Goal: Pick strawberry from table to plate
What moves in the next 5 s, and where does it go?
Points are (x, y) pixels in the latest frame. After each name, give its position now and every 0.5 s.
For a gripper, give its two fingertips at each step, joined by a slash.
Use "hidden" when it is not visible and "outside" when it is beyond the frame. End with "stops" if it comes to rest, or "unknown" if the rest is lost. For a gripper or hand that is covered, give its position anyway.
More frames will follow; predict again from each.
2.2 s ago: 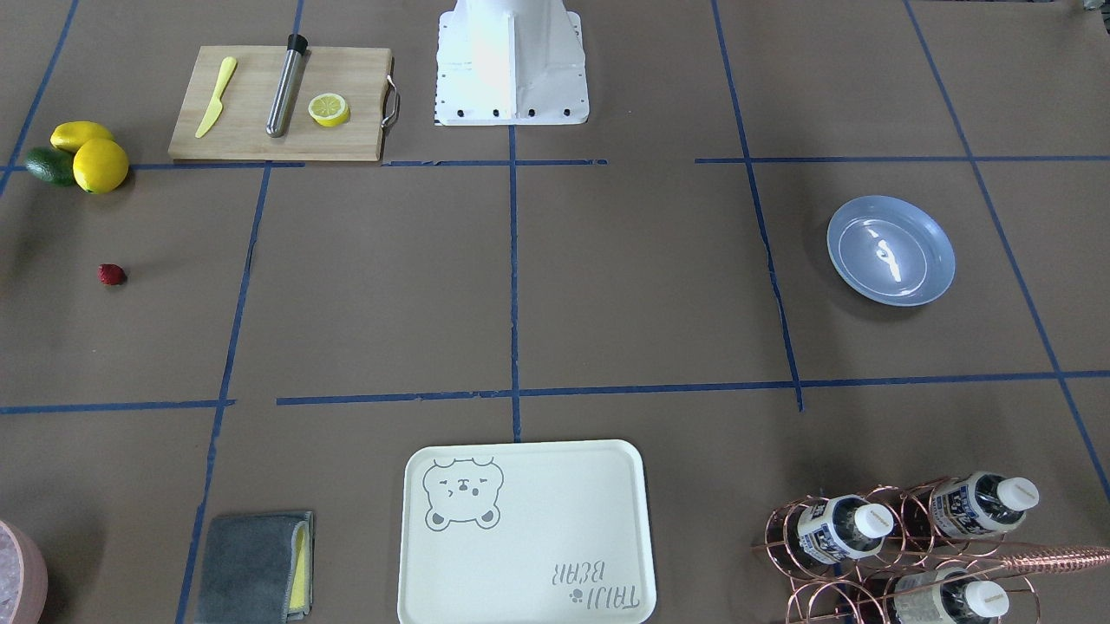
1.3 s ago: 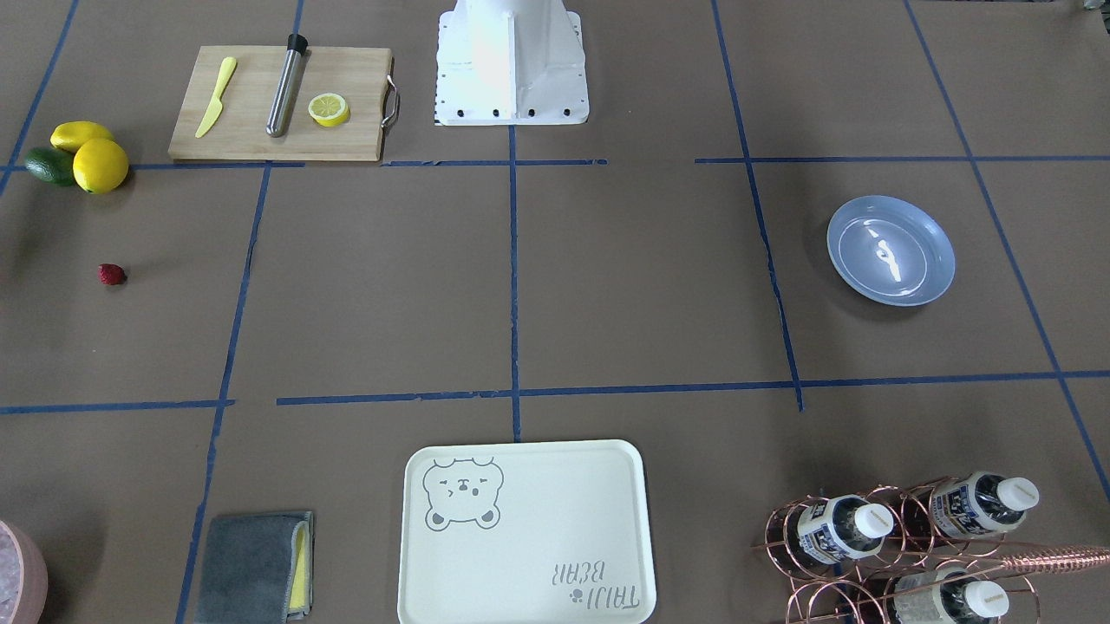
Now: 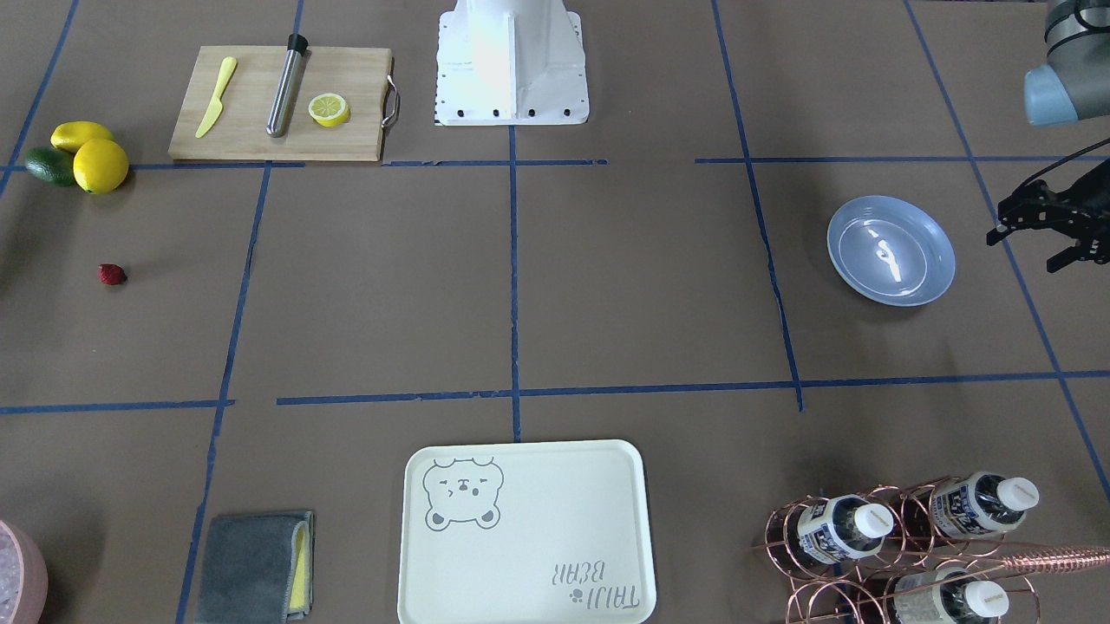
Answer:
light blue plate: (891, 251) (891, 251) (891, 251) (891, 251) (880, 250) (837, 244) (716, 248) (577, 254) (507, 259) stops
robot's left gripper: (1045, 268)/(989, 242) (1025, 283)/(971, 262) (995, 283)/(943, 262) (977, 286)/(931, 266) (940, 279)/(934, 276) (900, 265)/(897, 263) (782, 266)/(779, 264) (601, 248)/(598, 247) (561, 270)/(558, 270) stops

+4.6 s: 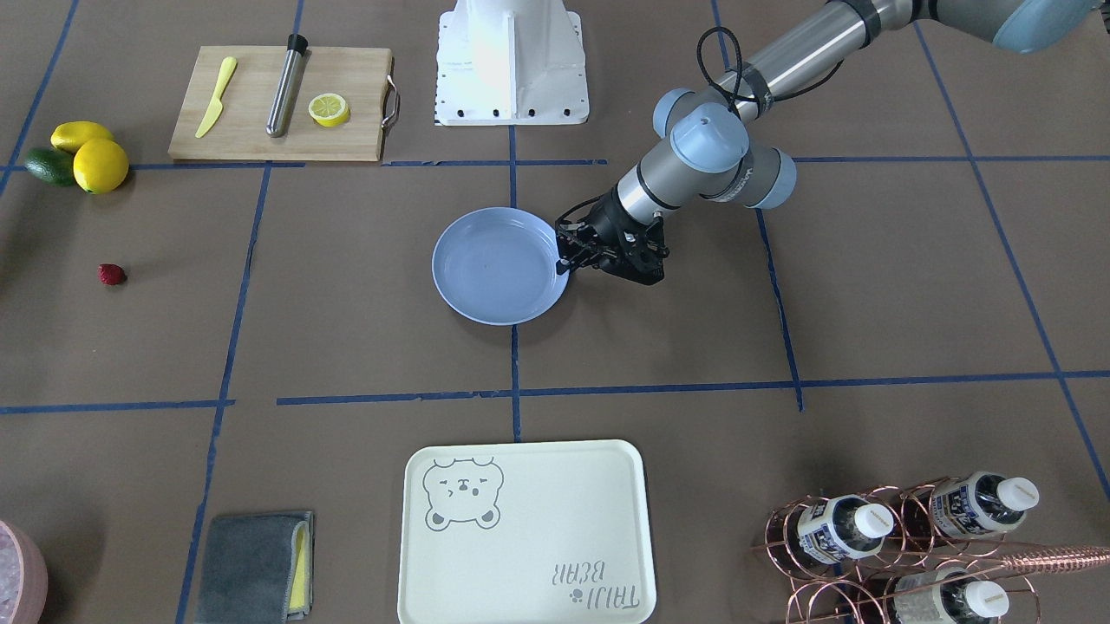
red strawberry: (111, 274) (111, 274) (111, 274) (111, 274) (111, 274) (111, 274) (111, 274) (111, 274) (111, 274) (125, 269) (177, 257)
robot's left gripper: (560, 271)/(557, 271) (564, 272)/(561, 271) (567, 273)/(561, 272) (587, 268)/(543, 251) (596, 260)/(549, 238) (599, 263)/(552, 242) (601, 266)/(553, 245) (601, 266)/(553, 245) (602, 266)/(554, 245) (601, 265)/(553, 244) (599, 259)/(550, 236)
robot's right gripper: outside outside outside outside (67, 231)/outside (122, 245)/(59, 256) (140, 261)/(81, 269) (141, 269)/(98, 274) (135, 272)/(95, 276) (127, 277)/(106, 279) (190, 261)/(170, 263)

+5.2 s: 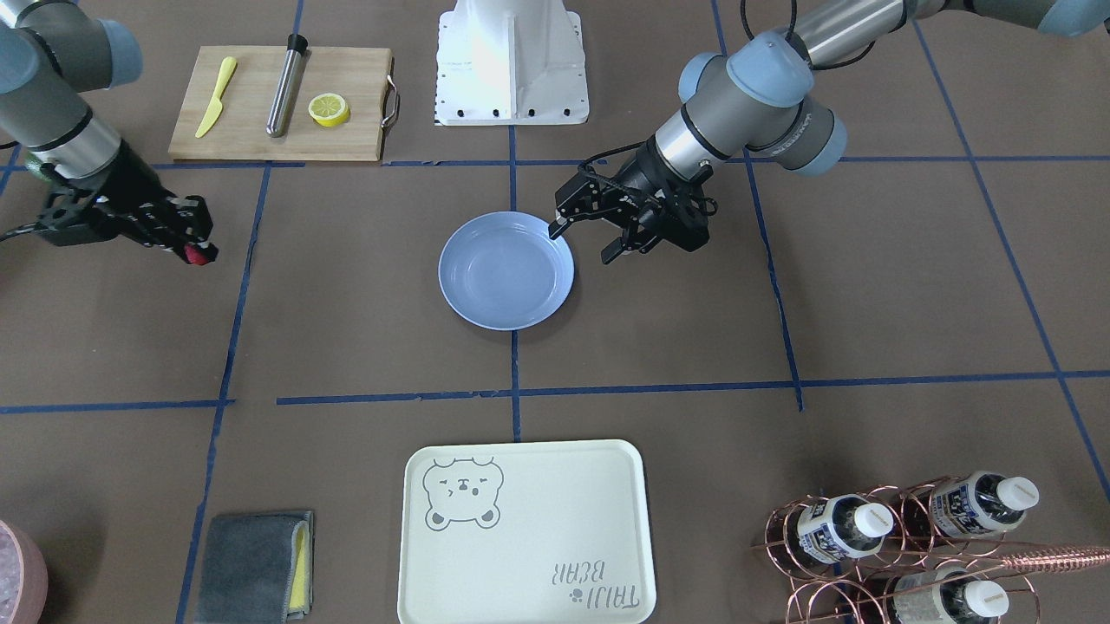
red strawberry: (196, 253) (446, 226) (491, 239) (499, 259) (503, 271) stops
robot's left gripper: (608, 260)/(560, 236) (710, 275)/(660, 249) (884, 267)/(828, 235) (977, 259)/(914, 226) (982, 260)/(919, 227) (983, 260)/(920, 228) (992, 258)/(929, 227) (1097, 273)/(1022, 243) outside outside outside
robot's right gripper: (258, 253)/(239, 255) (470, 229)/(451, 229) (528, 249)/(510, 247) (518, 271)/(500, 268) (514, 278)/(496, 274) (520, 280)/(490, 274) (527, 275)/(472, 267) (392, 280)/(332, 280) (177, 288)/(108, 295) outside outside

